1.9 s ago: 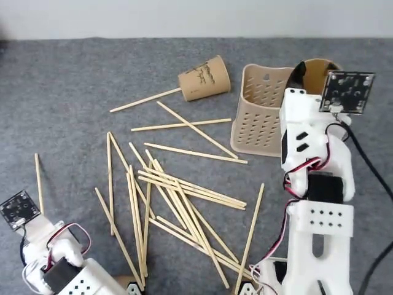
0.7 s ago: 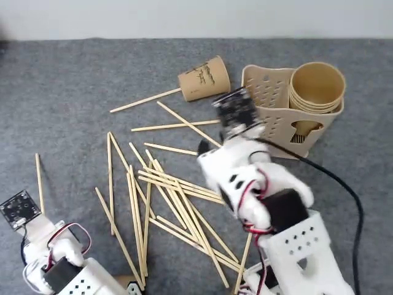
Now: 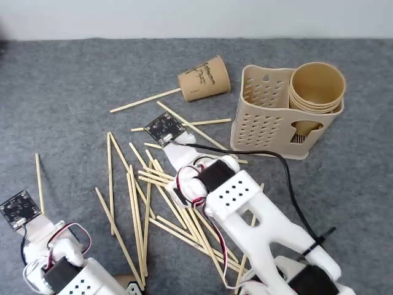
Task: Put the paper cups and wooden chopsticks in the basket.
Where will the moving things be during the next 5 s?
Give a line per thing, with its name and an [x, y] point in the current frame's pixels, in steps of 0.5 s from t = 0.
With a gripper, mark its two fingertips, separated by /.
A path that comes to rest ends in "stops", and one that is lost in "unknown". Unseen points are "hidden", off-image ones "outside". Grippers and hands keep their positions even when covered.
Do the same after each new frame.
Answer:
beige plastic basket: [284, 112] [284, 112] [284, 112] [284, 112] [284, 112] [284, 112] [284, 112] [284, 112] [286, 112] [290, 112] [293, 111]
stack of paper cups: [316, 95] [316, 95] [316, 95] [316, 95] [316, 95] [316, 95] [316, 95] [316, 95] [319, 95] [323, 95] [328, 95]
wooden chopstick: [41, 199] [56, 195] [69, 181] [82, 168] stops
left gripper: [54, 241]/[58, 238] [60, 206]/[68, 203] [58, 198]/[64, 195] [55, 189]/[61, 187] [61, 199]/[67, 197] [64, 205]/[70, 203] stops
right gripper: [181, 183]/[200, 167] [198, 178]/[216, 165] [194, 162]/[214, 150] [190, 146]/[212, 135] [194, 109]/[218, 100] [198, 88]/[222, 80] [199, 92]/[222, 84] [184, 102]/[206, 92] [185, 102]/[207, 92] [195, 95]/[219, 86] [206, 88]/[230, 80]

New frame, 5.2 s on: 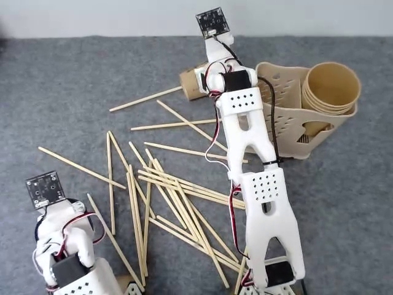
left gripper: [63, 206]/[69, 203] [63, 206]/[69, 203] [64, 205]/[70, 203] [64, 205]/[70, 203] [64, 205]/[71, 203] [69, 188]/[75, 187] [74, 171]/[79, 171] [81, 162]/[86, 162] [90, 152]/[105, 156] [117, 124]/[141, 133] [139, 100]/[165, 112]
right gripper: [210, 85]/[235, 77] [195, 96]/[218, 87] [180, 108]/[201, 97] [192, 98]/[214, 87] [196, 97]/[217, 86] [223, 133]/[241, 125] [250, 169]/[265, 164] [267, 188]/[280, 185] [270, 191]/[282, 189] [270, 192]/[282, 191] [270, 193]/[282, 192]

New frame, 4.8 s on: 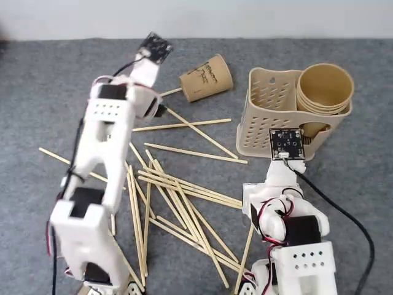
printed brown paper cup: [207, 78] [207, 79] [207, 79] [207, 80] [207, 80] [207, 80] [202, 86] [192, 89] [199, 89] stops
wooden chopstick: [197, 130] [197, 130] [197, 130] [197, 130] [197, 130] [197, 130] [197, 130] [198, 133] [196, 138] stops
left gripper: [139, 101]/[165, 113] [140, 97]/[165, 109] [141, 93]/[165, 105] [142, 89]/[165, 101] [175, 69]/[203, 79] [177, 71]/[193, 79] [172, 92]/[183, 100] [159, 106]/[170, 116] [147, 105]/[158, 113] [156, 94]/[173, 100] [165, 84]/[188, 87]

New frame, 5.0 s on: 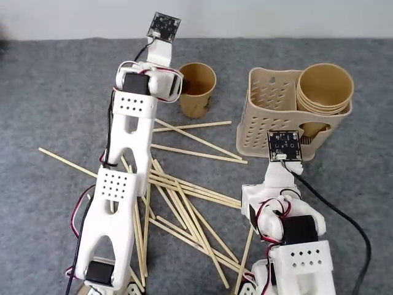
printed brown paper cup: [197, 89] [187, 90] [181, 72] [193, 47] [236, 42] [288, 53] [328, 57] [332, 68] [337, 78] [338, 82] [334, 84]
left gripper: [165, 84]/[188, 87] [164, 86]/[176, 89] [160, 74]/[166, 75] [168, 49]/[174, 50] [206, 34]/[213, 33] [256, 34]/[264, 34] [296, 33]/[307, 35] [304, 38]/[324, 46] [311, 44]/[341, 57] [312, 37]/[344, 50] [313, 28]/[344, 40]
right gripper: [269, 194]/[281, 193] [272, 192]/[282, 191] [286, 177]/[294, 177] [302, 165]/[306, 165] [321, 171]/[325, 172] [353, 182]/[358, 182] [366, 187]/[371, 188] [366, 187]/[371, 188] [366, 187]/[371, 188] [366, 187]/[371, 188] [362, 186]/[367, 186]

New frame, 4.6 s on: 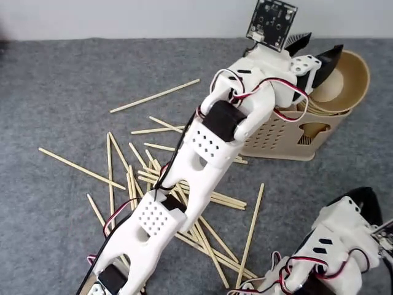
printed brown paper cup: [338, 82] [332, 85] [326, 87] stops
left gripper: [311, 33]/[343, 45] [314, 27]/[344, 38] [306, 20]/[336, 31] [164, 16]/[199, 20] [23, 12]/[61, 9] [39, 83]/[62, 83] [65, 152]/[89, 153] [72, 172]/[94, 173] [76, 184]/[94, 186] [76, 188]/[94, 190] [75, 191]/[92, 193]
right gripper: [366, 187]/[371, 188] [361, 185]/[366, 186] [354, 182]/[360, 183] [328, 174]/[334, 174] [302, 165]/[307, 165] [273, 166]/[284, 167] [230, 183]/[245, 176] [203, 188]/[218, 177] [178, 191]/[193, 177] [179, 188]/[190, 178] [185, 184]/[191, 179]

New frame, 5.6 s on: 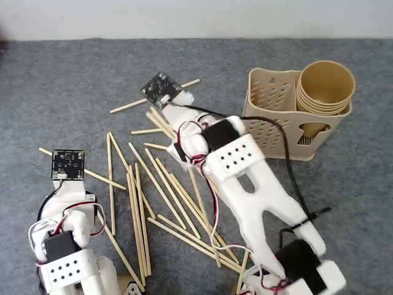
wooden chopstick: [190, 155] [182, 108] [225, 49] [264, 37] [278, 45] [274, 66] hidden [282, 99] stops
wooden chopstick: [187, 157] [179, 110] [222, 51] [261, 39] [275, 47] [272, 69] hidden [252, 106] stops
wooden chopstick: [186, 159] [177, 112] [221, 55] [240, 96] [197, 115] [195, 121] stops
wooden chopstick: [203, 212] [192, 216] stops
right gripper: [183, 155]/[187, 151] [167, 104]/[173, 100] [209, 49]/[216, 45] [245, 5]/[254, 3] [268, 7]/[278, 7] [267, 38]/[284, 36] [222, 78]/[245, 72] [182, 138]/[202, 127] [180, 175]/[197, 162] [181, 195]/[197, 182] [175, 199]/[188, 188]

